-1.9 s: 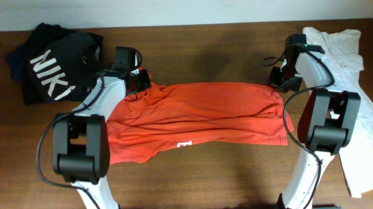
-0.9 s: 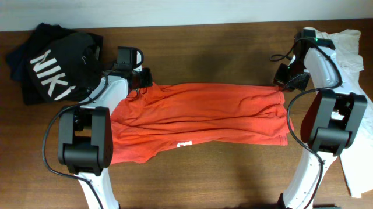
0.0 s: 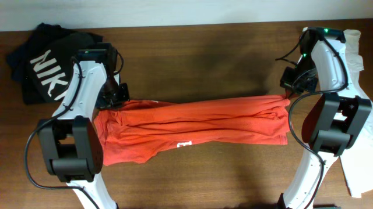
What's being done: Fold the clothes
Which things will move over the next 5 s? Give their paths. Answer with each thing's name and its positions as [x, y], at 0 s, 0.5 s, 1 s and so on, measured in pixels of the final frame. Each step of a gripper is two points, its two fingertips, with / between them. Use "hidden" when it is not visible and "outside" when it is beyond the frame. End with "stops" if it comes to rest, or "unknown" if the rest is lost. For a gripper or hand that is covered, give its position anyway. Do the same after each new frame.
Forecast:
red T-shirt with white lettering: [185, 125] [185, 130] [184, 132] [184, 132] [180, 132] [161, 134] [156, 135] [156, 135] [169, 133] [171, 132] [160, 134]
robot's left gripper: [119, 110]/[119, 110] [112, 129]/[112, 129] [103, 147]/[123, 142] [139, 114]/[141, 114] [129, 141]/[130, 140] [91, 148]/[91, 147] [69, 142]/[92, 120] [72, 143]/[95, 121] [73, 144]/[95, 123] [73, 145]/[96, 123] [74, 147]/[97, 125]
robot's right gripper: [287, 98]/[287, 99] [296, 107]/[296, 107] [276, 117]/[302, 129] [277, 114]/[277, 114] [260, 129]/[260, 129] [262, 123]/[262, 123] [258, 107]/[284, 114] [246, 127]/[255, 130] [275, 119]/[276, 119] [243, 115]/[244, 115] [201, 124]/[203, 124]

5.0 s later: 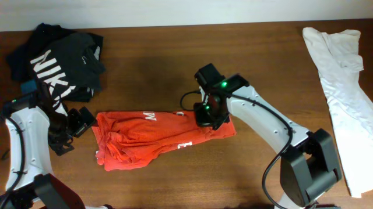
robot's left gripper: [74, 147]/[97, 125] [74, 147]/[97, 126] [73, 147]/[96, 126] [73, 147]/[96, 126] [73, 148]/[96, 126] [73, 148]/[96, 126] [83, 143]/[104, 124] [87, 142]/[109, 127] [103, 143]/[122, 131] [116, 147]/[117, 147] [104, 126]/[106, 124]
robot's right gripper: [201, 124]/[203, 124] [197, 126]/[215, 125] [220, 125]/[220, 125] [225, 125]/[228, 125] [198, 134]/[198, 134] [188, 127]/[188, 127] [235, 72]/[259, 79] [267, 74]/[290, 87] stops

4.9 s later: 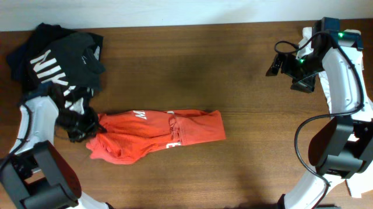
red T-shirt with white lettering: [152, 132] [174, 129] [182, 129] [191, 129] [197, 128] [200, 127] [202, 127] [206, 131] [210, 134] stops
robot's left gripper: [103, 133]/[105, 132] [154, 115]/[156, 115] [196, 116]/[198, 116] [197, 110]/[199, 109] [213, 120]/[225, 120] [205, 117]/[226, 120] [199, 128]/[221, 133] [214, 134]/[214, 134] [231, 142]/[245, 147] [214, 113]/[232, 114] [221, 115]/[234, 114]

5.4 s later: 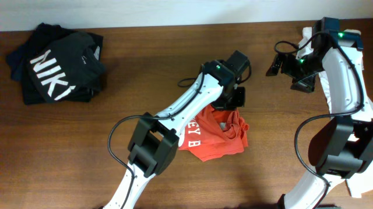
red T-shirt with white lettering: [211, 132] [211, 133] [211, 133] [211, 134] [216, 134] [219, 136] [220, 137] [223, 136] [225, 136] [225, 136] [220, 138]
robot's left gripper: [234, 109]/[235, 109] [244, 120]/[258, 122] [226, 126]/[244, 130] [241, 137]/[241, 137] [247, 153]/[260, 160] [242, 135]/[268, 147] [238, 129]/[253, 132] [252, 138]/[258, 140] [250, 135]/[273, 143] [203, 112]/[217, 114] [187, 133]/[201, 136]

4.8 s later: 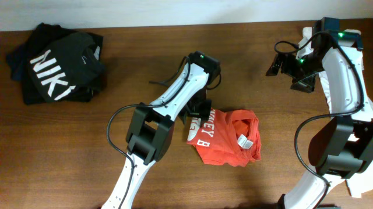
red T-shirt with white lettering: [225, 136] [212, 141] [198, 139] [201, 140] [204, 140] [207, 140] [208, 141] [204, 132] [160, 91] [108, 67] [82, 60]
robot's left gripper: [186, 123]/[200, 125] [171, 139]/[184, 142] [175, 117]/[193, 117] [202, 132]/[219, 135] [225, 150]/[243, 157] [217, 132]/[247, 142] [165, 126]/[184, 124] [183, 132]/[186, 132] [133, 82]/[133, 82] [92, 43]/[92, 43] [47, 50]/[47, 50]

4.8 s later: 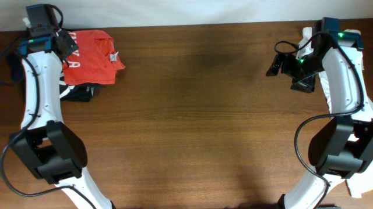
red T-shirt with white lettering: [86, 58] [75, 62] stops
robot's left gripper: [60, 48]/[60, 48] [38, 66]/[39, 65] [30, 46]/[55, 27] [55, 59]/[77, 45] [49, 67]/[80, 46] [139, 125]/[175, 131] [147, 124]/[179, 138] [99, 118]/[135, 125] [97, 130]/[129, 132] stops
robot's right gripper: [267, 74]/[290, 87] [267, 74]/[290, 87] [267, 74]/[290, 87] [267, 74]/[290, 87] [267, 74]/[290, 87] [267, 74]/[290, 87] [267, 74]/[290, 87] [267, 74]/[290, 87] [267, 74]/[290, 87] [267, 74]/[290, 87] [273, 63]/[300, 73]

